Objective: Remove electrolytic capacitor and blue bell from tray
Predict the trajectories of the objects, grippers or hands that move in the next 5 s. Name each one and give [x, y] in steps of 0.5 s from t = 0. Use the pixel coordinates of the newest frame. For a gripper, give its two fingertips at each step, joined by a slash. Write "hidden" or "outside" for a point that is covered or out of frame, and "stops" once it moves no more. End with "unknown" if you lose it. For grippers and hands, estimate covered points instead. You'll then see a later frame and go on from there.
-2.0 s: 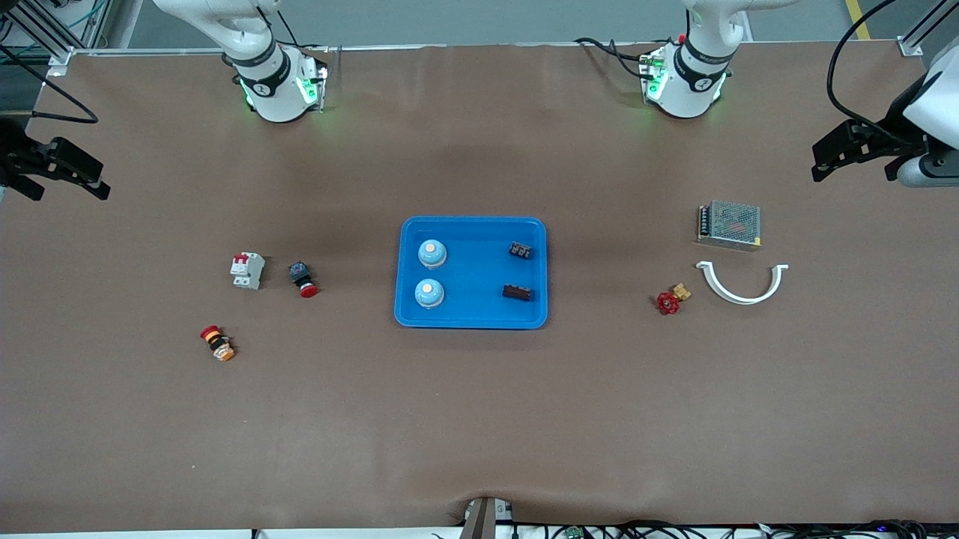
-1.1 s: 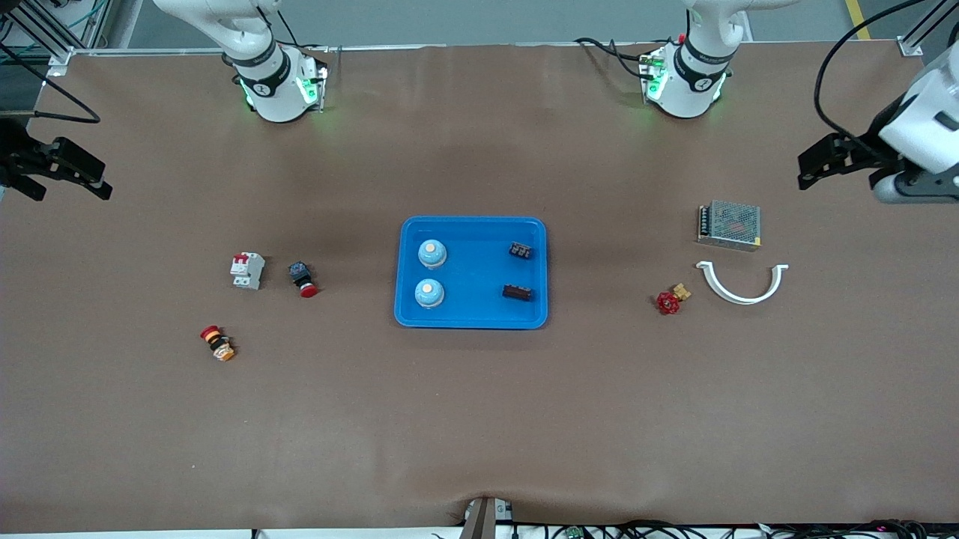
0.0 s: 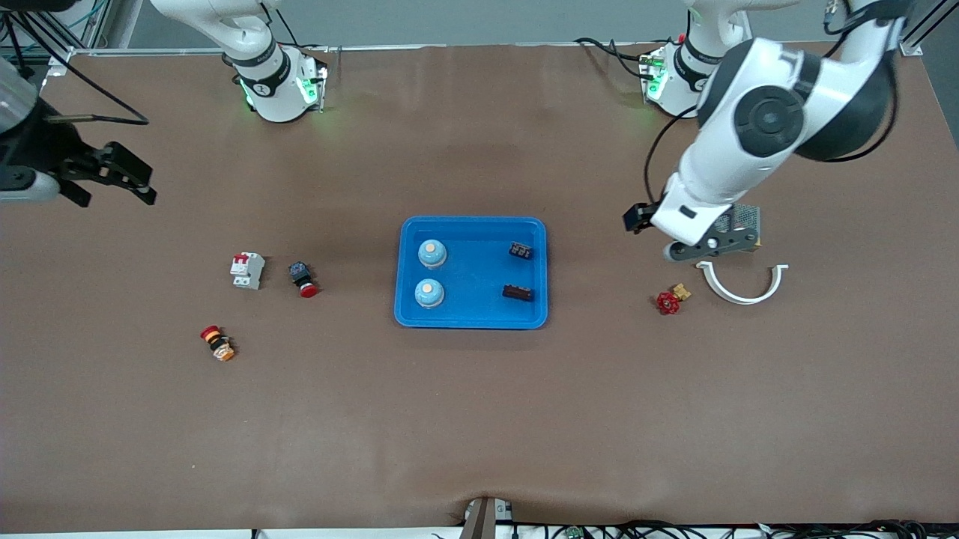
robot's left gripper: [638, 230]/[687, 220] [574, 240]/[613, 219] [538, 256]/[565, 227] [519, 262]/[536, 236] [516, 261]/[528, 237] [515, 259]/[524, 239] [516, 260]/[522, 248] [532, 276]/[539, 264] [601, 281]/[611, 269] [671, 274]/[686, 265] [726, 257]/[742, 251]
robot's right gripper: [92, 202]/[152, 200] [191, 229]/[246, 232] [268, 261]/[318, 265] [313, 284]/[360, 287] [354, 293]/[397, 295] [383, 297]/[424, 298] [392, 296]/[431, 297] [401, 294]/[439, 293] [406, 295]/[444, 294] stops

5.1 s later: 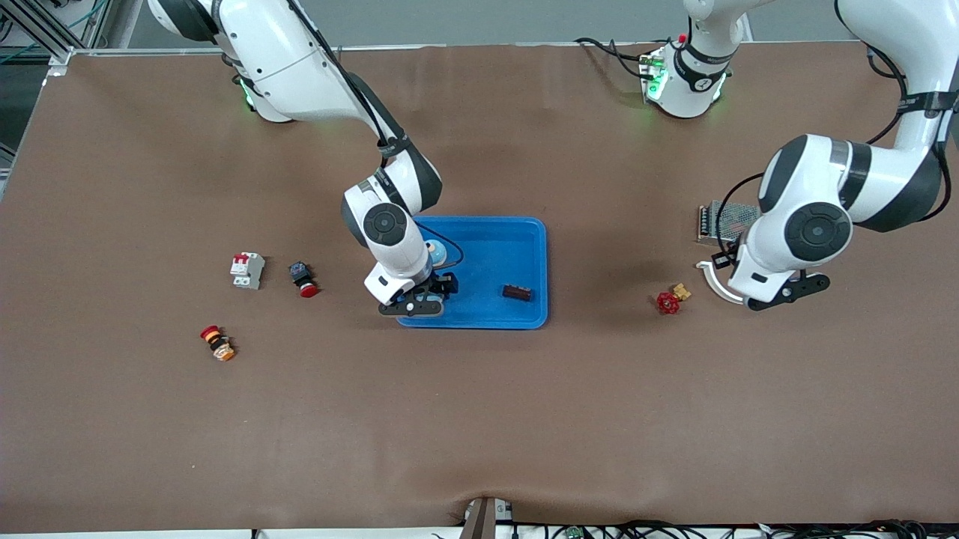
light blue bell: [429, 293] [429, 293] [420, 292] [367, 290] [269, 303] [203, 291] [154, 281] [158, 281] [167, 283] [175, 288] [183, 289]
robot's left gripper: [730, 256]/[746, 250] [739, 261]/[755, 257] [749, 269]/[765, 265] [744, 270]/[758, 266] [735, 268]/[749, 264] [728, 272]/[759, 261] [733, 285]/[773, 271] [689, 290]/[726, 267] [620, 289]/[649, 258] [554, 298]/[575, 263] [525, 299]/[539, 269]
robot's right gripper: [411, 297]/[447, 295] [416, 298]/[442, 297] [410, 292]/[437, 291] [361, 286]/[392, 282] [245, 309]/[276, 296] [159, 304]/[187, 286] [142, 292]/[166, 273] [146, 291]/[169, 273] [156, 293]/[179, 275] [164, 298]/[186, 280] [174, 297]/[196, 280]

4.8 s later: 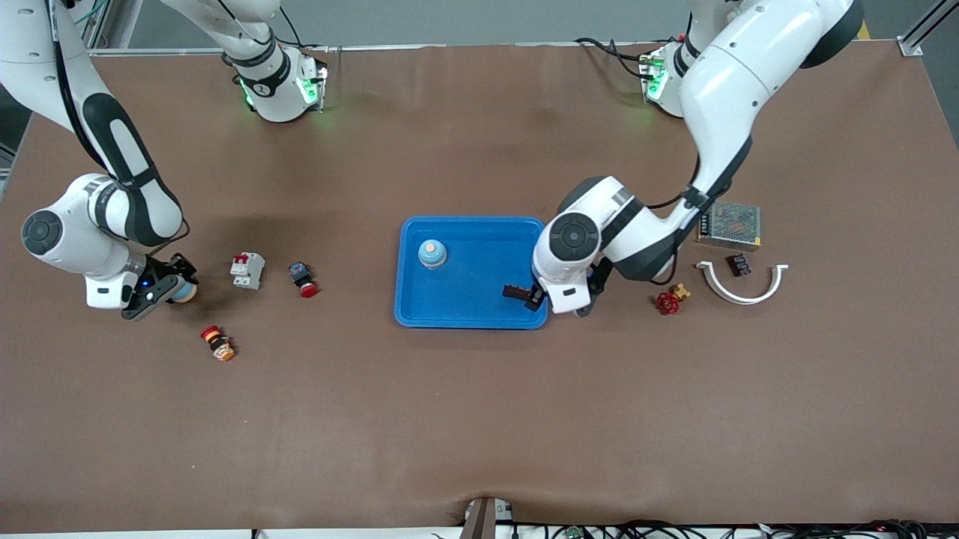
robot's left gripper: [535, 299]/[553, 265] [518, 301]/[530, 275] [514, 303]/[523, 281] [514, 297]/[519, 286] [525, 310]/[530, 298] [566, 310]/[572, 298] [632, 308]/[640, 297] [694, 306]/[705, 297] [748, 307]/[760, 300] [759, 321]/[772, 314] [758, 338]/[769, 332]
robot's right gripper: [171, 299]/[193, 282] [175, 297]/[196, 281] [168, 302]/[200, 278] [143, 314]/[177, 288] [170, 310]/[214, 292] [250, 288]/[297, 283] [321, 268]/[369, 272] [372, 259]/[416, 267] [391, 254]/[432, 261] [402, 250]/[440, 256] [418, 244]/[454, 248]

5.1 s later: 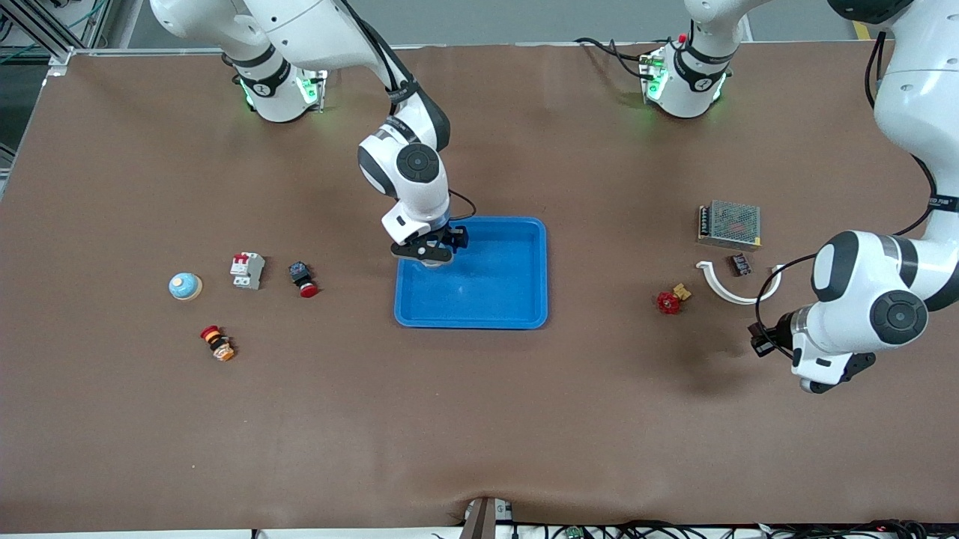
light blue bell: [432, 253] [432, 253] [432, 253] [432, 253] [432, 253] hidden hidden hidden [249, 332] [254, 335] [259, 338]
robot's left gripper: [757, 341]/[769, 334] [749, 334]/[760, 328] [747, 333]/[757, 326] [745, 332]/[755, 325] [741, 334]/[757, 323] [738, 341]/[770, 319] [743, 345]/[777, 322] [761, 330]/[801, 306] [785, 318]/[829, 291] [802, 314]/[851, 288] [808, 310]/[859, 285]
robot's right gripper: [417, 244]/[454, 249] [415, 250]/[452, 256] [415, 251]/[452, 256] [421, 253]/[446, 257] [421, 254]/[446, 257] [410, 255]/[436, 259] [355, 275]/[384, 271] [277, 309]/[306, 296] [233, 334]/[260, 316] [239, 345]/[264, 327] [242, 351]/[267, 333]

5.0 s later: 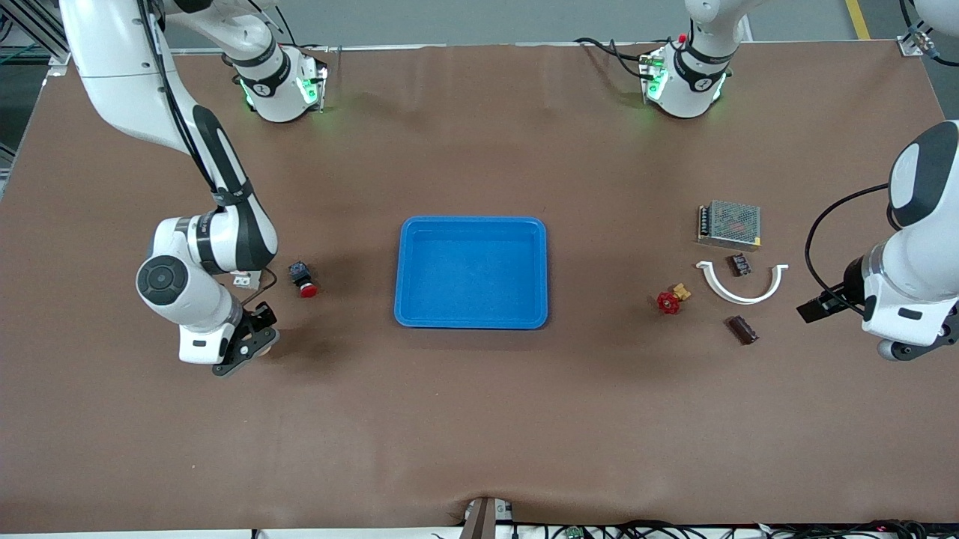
robot's left gripper: [808, 310]/[859, 285] [813, 305]/[868, 283] [805, 291]/[862, 271] [834, 259]/[899, 248] [843, 225]/[908, 218] [836, 208]/[901, 201] [825, 200]/[890, 195] [813, 193]/[878, 189] [808, 188]/[872, 186] stops
robot's right gripper: [242, 351]/[267, 333] [244, 352]/[268, 334] [251, 352]/[274, 334] [252, 351]/[275, 334] [247, 353]/[281, 329] [247, 351]/[281, 327] [247, 333]/[286, 311] [201, 284]/[251, 269] [161, 229]/[216, 221] [122, 218]/[179, 216] [86, 228]/[143, 229]

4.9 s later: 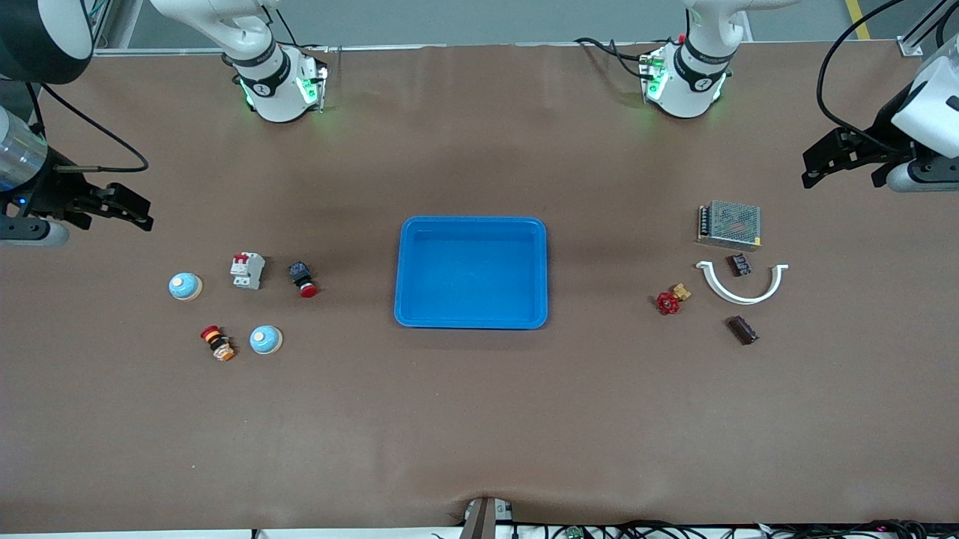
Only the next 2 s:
robot's right gripper: [92, 225]/[148, 226] [28, 236]/[93, 237] stops

